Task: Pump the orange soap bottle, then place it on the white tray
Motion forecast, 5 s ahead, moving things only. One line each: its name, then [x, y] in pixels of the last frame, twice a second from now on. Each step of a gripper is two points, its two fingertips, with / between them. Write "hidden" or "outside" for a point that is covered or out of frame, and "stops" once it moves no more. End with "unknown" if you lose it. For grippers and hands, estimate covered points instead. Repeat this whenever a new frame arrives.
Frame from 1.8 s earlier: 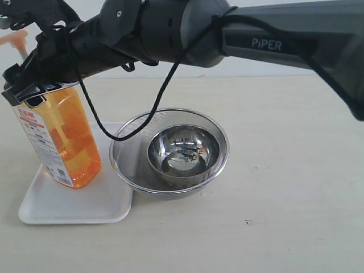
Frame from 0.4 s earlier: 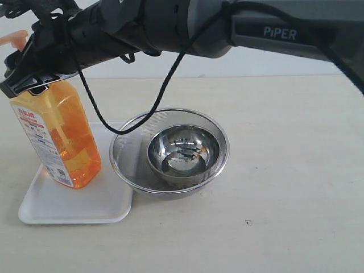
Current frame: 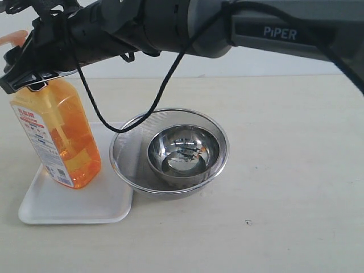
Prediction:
orange soap pump bottle: [56, 126] [56, 125] [56, 125] [56, 123] [57, 122] [55, 123] [54, 125] [61, 121] [69, 120] [76, 122] [75, 122]
robot's right gripper: [12, 70]/[45, 49] [20, 65]/[38, 54] [20, 65]/[38, 54] [22, 56]/[41, 47] [31, 54]/[51, 46] [23, 56]/[43, 47] [13, 62]/[33, 51] [18, 63]/[34, 52] [32, 59]/[50, 50] [48, 56]/[68, 49] [50, 53]/[68, 49]

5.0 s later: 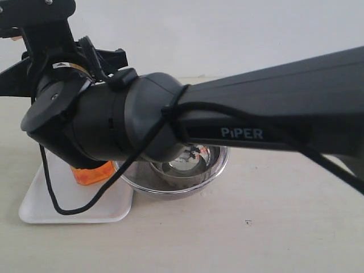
robot's right gripper: [48, 53]/[70, 49] [34, 63]/[75, 53] [49, 67]/[87, 47] [137, 21]/[147, 14] outside outside [157, 18]/[157, 18] [133, 80]/[133, 80] [96, 60]/[96, 60] [102, 54]/[103, 54] [72, 64]/[92, 50]

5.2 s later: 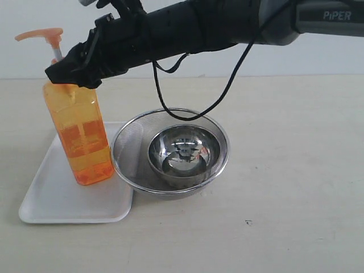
orange soap pump bottle: [77, 122] [77, 122] [77, 122] [74, 121] [66, 121] [62, 121] [60, 122] [61, 121] [61, 120] [58, 122] [56, 124]
robot's right gripper: [54, 71]/[76, 54] [57, 79]/[80, 64] [48, 73]/[66, 63] [48, 74]/[63, 65] [35, 73]/[54, 64] [33, 72]/[54, 64] [31, 71]/[53, 64] [34, 68]/[56, 61] [38, 65]/[61, 59] [34, 67]/[60, 60] [19, 76]/[58, 66]

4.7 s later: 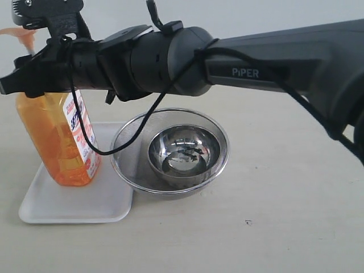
robot's right gripper: [25, 72]/[59, 64] [11, 71]/[51, 60] [5, 60]/[46, 47] [9, 50]/[52, 37] outside/[45, 14] [114, 35]/[124, 31] [192, 21]/[197, 19] [245, 19]/[246, 18] [281, 14]/[281, 14] stops

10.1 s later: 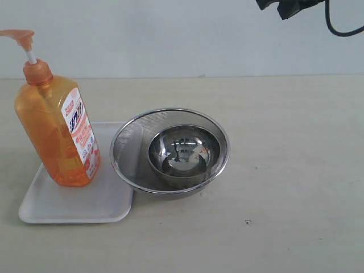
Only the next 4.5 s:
robot's right gripper: [281, 11]/[281, 11] outside outside outside outside outside outside outside outside outside

